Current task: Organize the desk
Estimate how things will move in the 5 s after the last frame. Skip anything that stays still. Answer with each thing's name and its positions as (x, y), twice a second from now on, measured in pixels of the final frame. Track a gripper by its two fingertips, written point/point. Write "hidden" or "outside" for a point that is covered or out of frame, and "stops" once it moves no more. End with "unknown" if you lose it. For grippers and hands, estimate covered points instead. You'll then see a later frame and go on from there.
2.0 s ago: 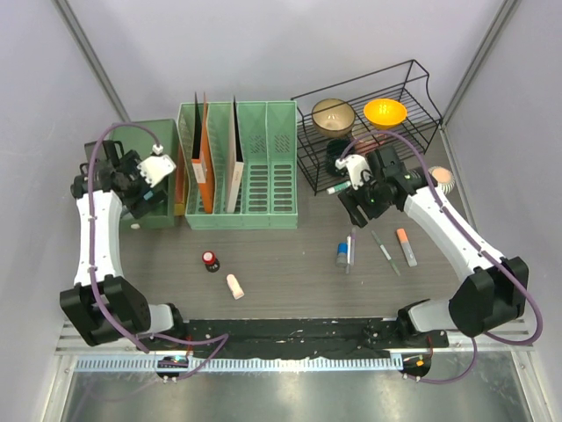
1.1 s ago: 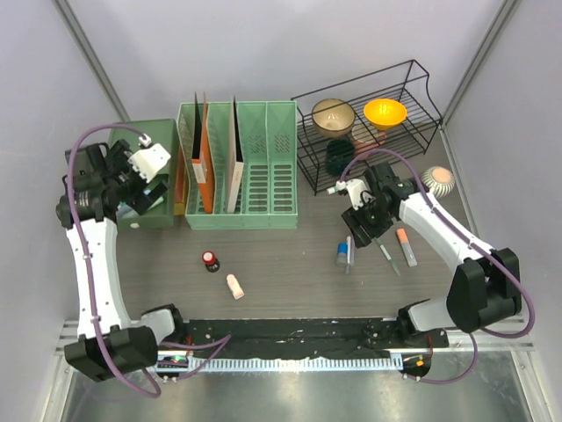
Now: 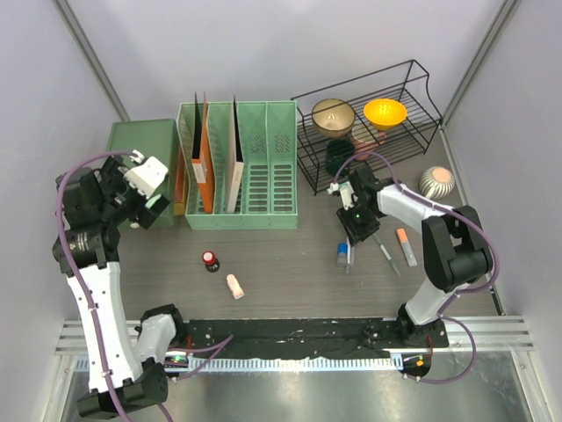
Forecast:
purple pen: (352, 247) (356, 247) (358, 243) (339, 207) (303, 185) (278, 190) (279, 190) (280, 191) (279, 189) (262, 179) (244, 167)
robot's left gripper: (127, 173)/(158, 199) (128, 175)/(160, 201) (131, 175)/(162, 201) (169, 176)/(195, 202) (256, 178)/(269, 204) (269, 163)/(283, 188) (271, 164)/(280, 181) (280, 170)/(283, 178) (281, 172)/(282, 176) (269, 168)/(271, 172) (207, 142)/(211, 146)
robot's right gripper: (352, 244)/(360, 240) (352, 245)/(360, 242) (356, 243)/(357, 242) (341, 193)/(342, 192) (293, 179)/(294, 178) (273, 189)/(274, 187) (280, 191)/(280, 189) (279, 191)/(280, 189) (277, 193)/(279, 185) (283, 202)/(292, 182) (298, 206)/(310, 185)

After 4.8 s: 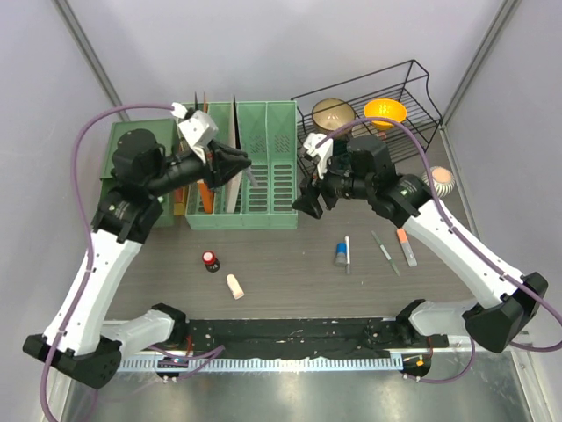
purple pen: (244, 167) hidden hidden hidden hidden hidden hidden (136, 191) stops
robot's left gripper: (248, 155)/(251, 159) (154, 139)/(159, 143) (129, 152)/(133, 156) (131, 160)/(135, 163) (139, 169)/(142, 173) (139, 168)/(147, 177) (134, 160)/(152, 183) (131, 145)/(158, 169) (140, 157)/(169, 179) (142, 161)/(170, 183) (152, 163)/(178, 187)
robot's right gripper: (293, 205)/(304, 184) (301, 210)/(313, 190) (309, 208)/(323, 189) (315, 205)/(330, 187) (319, 208)/(335, 190) (326, 210)/(341, 193) (339, 203)/(357, 188) (377, 221)/(395, 213) (380, 248)/(392, 242) (378, 250)/(386, 245) (376, 245)/(377, 245)

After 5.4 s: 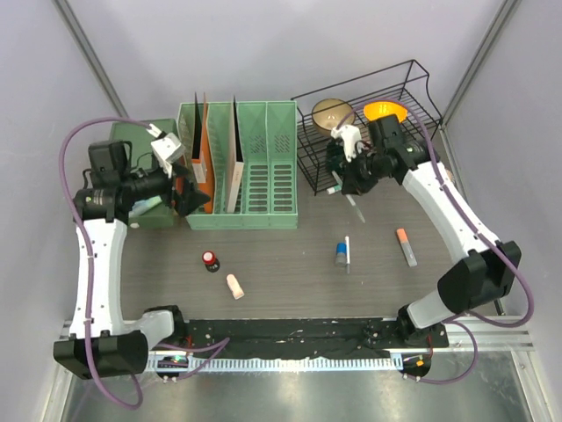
thin green pen: (350, 197) (306, 182) (285, 183) (284, 185) (283, 183) (263, 164) hidden hidden hidden hidden hidden
robot's left gripper: (192, 172)/(212, 196) (251, 165)/(262, 190) (274, 151)/(283, 174) (277, 153)/(283, 167) (286, 164)/(286, 165) (270, 150)/(270, 151) (179, 136)/(179, 137) (145, 166)/(145, 167) (140, 165)/(141, 165) (144, 165)/(145, 166) (147, 165)/(150, 170)
robot's right gripper: (344, 191)/(344, 190) (298, 169)/(299, 169) (281, 177)/(281, 177) (280, 179)/(281, 179) (280, 180)/(281, 179) (286, 190)/(294, 175) (297, 193)/(307, 177) (301, 197)/(311, 182) (304, 198)/(314, 183) (308, 197)/(319, 182) (329, 193)/(342, 180)

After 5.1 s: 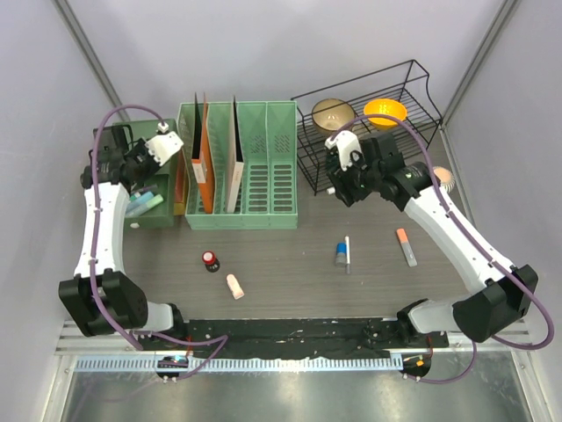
orange-capped highlighter: (407, 247) (407, 247) (407, 247) (405, 246) (403, 245) (401, 244) (374, 164) (323, 167) (304, 174) (302, 172) (300, 168)
robot's left gripper: (147, 164)/(152, 169) (143, 151)/(161, 172) (142, 157)/(164, 180) (131, 150)/(164, 172) (141, 165)/(173, 187) (155, 172)/(184, 196) (216, 182)/(232, 208) (279, 179)/(290, 205) (297, 170)/(306, 194) (304, 172)/(310, 195) (309, 175)/(313, 190)
robot's right gripper: (338, 194)/(352, 182) (379, 208)/(395, 199) (380, 214)/(395, 205) (399, 244)/(413, 239) (400, 250)/(412, 245) (398, 245)/(405, 243) (371, 159)/(376, 156) (317, 171)/(319, 165) (300, 175)/(301, 169) (297, 174)/(299, 169) (296, 170)/(298, 164)

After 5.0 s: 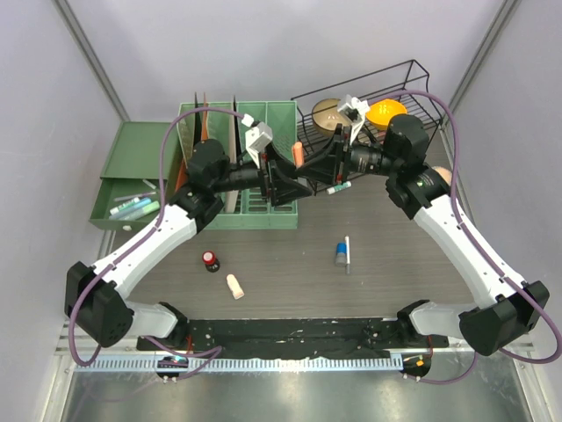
orange-capped highlighter: (300, 168) (301, 167) (299, 170) (248, 150) (162, 158) (139, 179) (141, 190) (141, 195) (141, 199) (141, 203) (140, 204)
robot's left gripper: (309, 175)/(313, 190) (311, 181)/(311, 183) (306, 181)/(308, 186) (243, 146)/(247, 152) (147, 167)/(152, 173) (128, 186)/(132, 192) (130, 200)/(133, 206) (123, 200)/(127, 208) (114, 178)/(131, 205) (112, 159)/(139, 185) (119, 171)/(148, 198)
robot's right gripper: (296, 170)/(298, 165) (296, 169)/(298, 164) (298, 186)/(309, 163) (312, 190)/(329, 167) (316, 200)/(332, 177) (316, 206)/(332, 184) (316, 207)/(333, 185) (317, 207)/(334, 185) (330, 215)/(351, 196) (342, 245)/(361, 232) (348, 253)/(365, 242)

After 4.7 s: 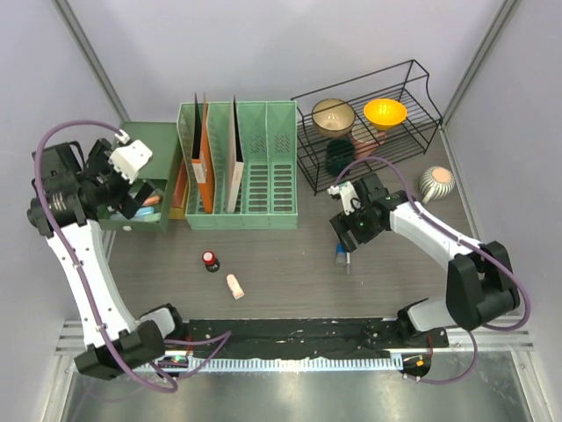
white pen: (348, 255) (348, 255) (346, 254) (346, 251) (346, 251) (345, 248) (340, 235) (322, 192) (304, 195) stops
small blue-capped bottle: (342, 254) (341, 254) (338, 253) (330, 252) (325, 251) (320, 250) (313, 248) (308, 245) (310, 246) (317, 249) (318, 249)
robot's left gripper: (116, 168)/(145, 194) (119, 172)/(148, 198) (122, 175)/(150, 202) (123, 177)/(151, 203) (124, 178)/(153, 204) (131, 181)/(158, 207) (163, 190)/(185, 216) (247, 187)/(259, 214) (291, 165)/(302, 190) (294, 169)/(301, 183) (297, 175)/(301, 186)
robot's right gripper: (344, 249)/(362, 237) (349, 254)/(365, 243) (346, 253)/(361, 243) (340, 251)/(355, 243) (340, 248)/(352, 242) (341, 246)/(344, 244) (336, 229)/(337, 228) (318, 187)/(319, 186) (299, 189)/(300, 187) stops

